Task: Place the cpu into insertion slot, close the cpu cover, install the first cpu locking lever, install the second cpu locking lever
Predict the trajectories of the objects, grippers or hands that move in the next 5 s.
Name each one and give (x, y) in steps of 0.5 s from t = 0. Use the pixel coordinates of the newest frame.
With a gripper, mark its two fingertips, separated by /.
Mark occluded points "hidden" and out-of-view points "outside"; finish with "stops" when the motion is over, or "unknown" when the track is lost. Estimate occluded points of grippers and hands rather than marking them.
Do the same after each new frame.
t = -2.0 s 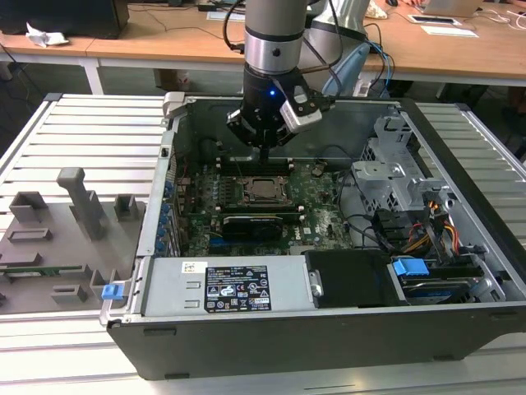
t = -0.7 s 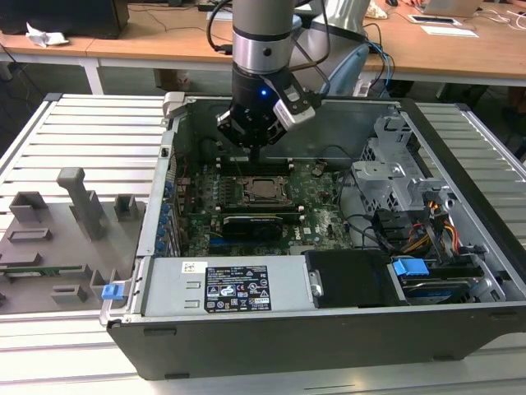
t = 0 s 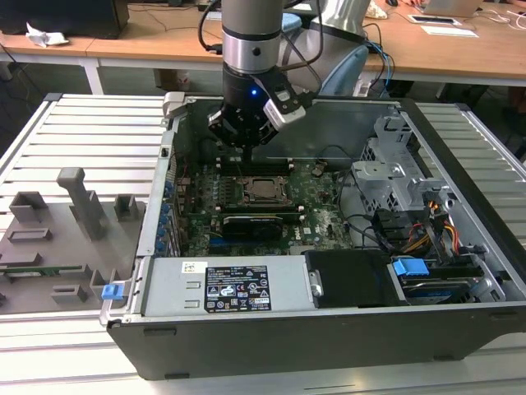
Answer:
gripper: (247, 164)/(246, 164) (241, 164)/(240, 164) (233, 164)/(232, 164) (228, 162)/(227, 162) (227, 160)/(226, 160) (227, 159)/(226, 159) (228, 159)/(227, 159) (229, 159)/(228, 159) (231, 159)/(231, 159) (234, 159)/(233, 159) (237, 159)/(237, 159)

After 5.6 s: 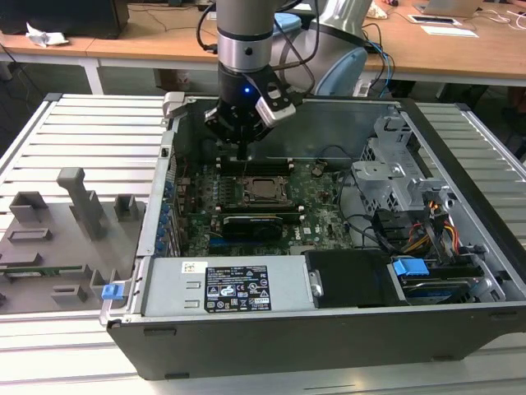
first metal CPU locking lever: (245, 166) (255, 169) (260, 170) stops
gripper: (242, 160)/(241, 160) (245, 160)/(245, 160) (250, 159)/(249, 159) (251, 160)/(250, 160) (251, 161)/(251, 161) (253, 163)/(252, 163) (256, 163)/(255, 163) (257, 165)/(257, 165) stops

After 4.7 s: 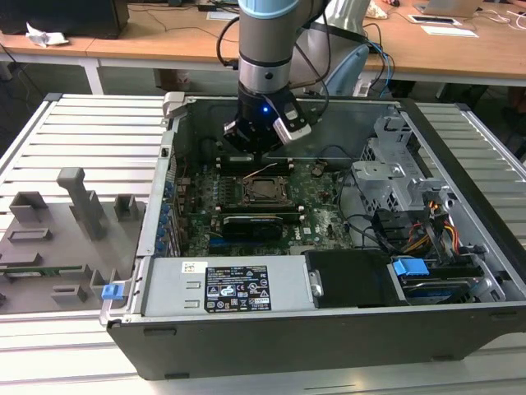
gripper: (257, 167)/(257, 167) (258, 167)/(258, 167) (261, 167)/(261, 167) (263, 168)/(263, 168) (264, 168)/(264, 168) (267, 169)/(267, 169) (269, 172)/(269, 172) (270, 173)/(270, 173) stops

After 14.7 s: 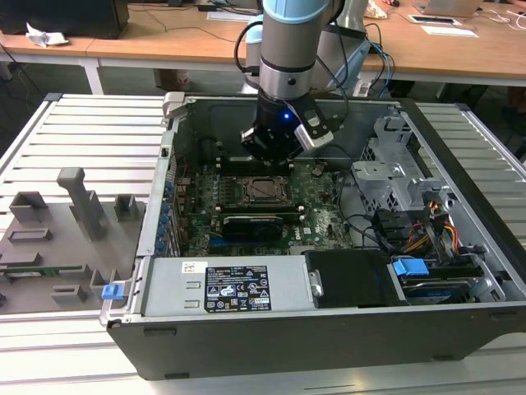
gripper: (273, 175)/(272, 175) (274, 170)/(273, 170) (274, 172)/(273, 172) (275, 178)/(274, 178) (276, 185)/(275, 185) (276, 191)/(276, 191) (276, 195)/(276, 195) (276, 195)/(276, 195) (269, 195)/(268, 195) (258, 197)/(258, 197) (253, 201)/(253, 201)

